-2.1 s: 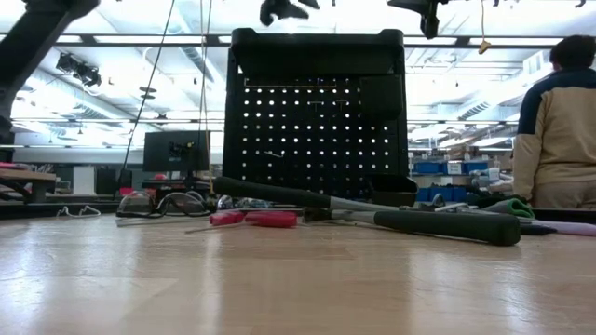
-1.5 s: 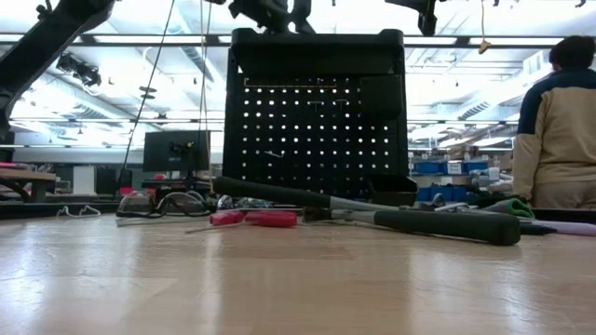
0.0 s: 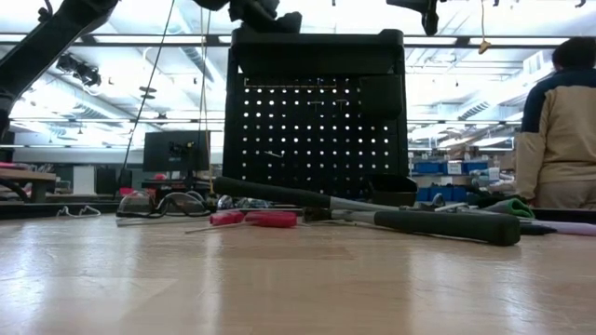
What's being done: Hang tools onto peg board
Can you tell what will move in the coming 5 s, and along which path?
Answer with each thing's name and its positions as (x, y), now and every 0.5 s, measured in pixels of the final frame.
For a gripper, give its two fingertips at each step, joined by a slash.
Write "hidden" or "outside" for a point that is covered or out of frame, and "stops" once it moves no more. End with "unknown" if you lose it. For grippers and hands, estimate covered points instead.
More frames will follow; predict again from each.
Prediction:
black C-clamp: hidden hidden hidden hidden hidden hidden hidden hidden (331, 31) (339, 25) (337, 19)
robot's left gripper: (282, 44)/(291, 43) (274, 37)/(284, 42) (278, 41)/(286, 48) (287, 31)/(294, 36) (271, 18)/(279, 22) (259, 43)/(266, 48) (289, 47)/(295, 51) (295, 44)/(302, 46) (306, 33)/(312, 34) (314, 36)/(320, 37) (307, 23)/(313, 24)
robot's right gripper: outside outside outside outside outside outside outside outside/(343, 5) (346, 9)/(353, 16) (349, 27)/(356, 27) (348, 24)/(351, 25)

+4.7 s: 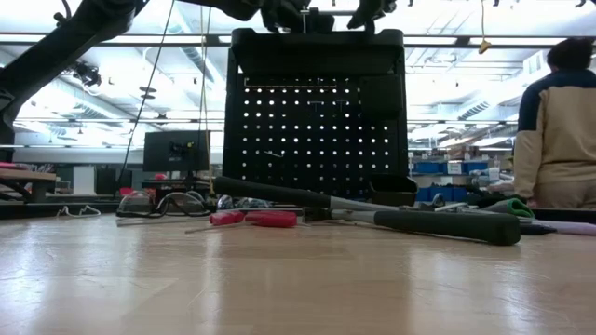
black C-clamp: (340, 24) (334, 15) hidden (387, 2) (352, 82) (324, 130) (300, 165) (276, 200) (271, 207) stops
red-handled hex key: (257, 221) (257, 221) (257, 221) (257, 221) (257, 221) (253, 222) (248, 224) (243, 225) stops
robot's left gripper: (315, 32)/(321, 33) (297, 20)/(303, 19) outside outside outside outside outside outside outside outside outside
robot's right gripper: (349, 26)/(353, 26) (347, 16)/(351, 17) outside outside/(405, 1) (374, 77)/(376, 87) (337, 136)/(344, 142) (303, 170)/(311, 179) (340, 134)/(356, 151) (387, 28)/(389, 46) (440, 8)/(439, 27) outside/(465, 10)

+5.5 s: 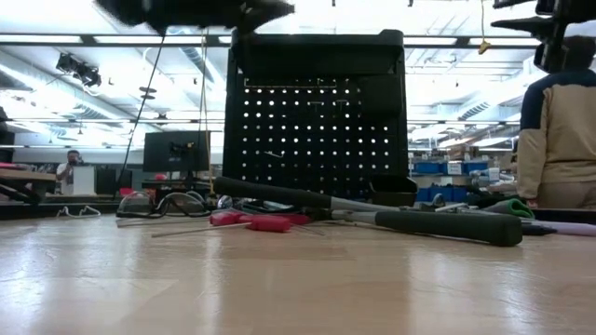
black-framed safety glasses: (163, 205) (163, 205) (154, 205) (149, 206) stops
robot's left gripper: (299, 3)/(299, 3) (258, 69)/(258, 69) (204, 171)/(204, 170) (189, 186)/(189, 186) (192, 179)/(192, 179) (197, 134)/(197, 133) (194, 97)/(193, 96) (188, 110)/(188, 109) (171, 144)/(171, 143) (167, 114)/(167, 113) (165, 73)/(165, 72)
robot's right gripper: (493, 6)/(490, 23) (499, 17)/(494, 31) (494, 20)/(490, 33) (494, 20)/(490, 33) (487, 48)/(484, 60) (483, 55)/(481, 67) (475, 130)/(474, 139) (455, 115)/(454, 124) (452, 109)/(450, 118) stops

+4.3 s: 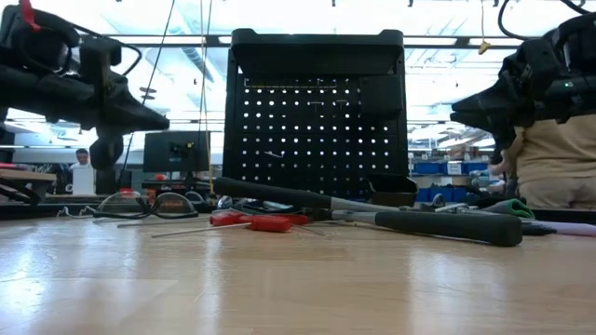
robot's left gripper: (167, 127)/(167, 126) (166, 89)/(166, 88) (159, 59)/(159, 58) (148, 47)/(147, 46) stops
robot's right gripper: (452, 108)/(450, 117) (452, 108)/(450, 117) (454, 103)/(451, 112) (478, 69)/(468, 82) (496, 51)/(482, 66) stops

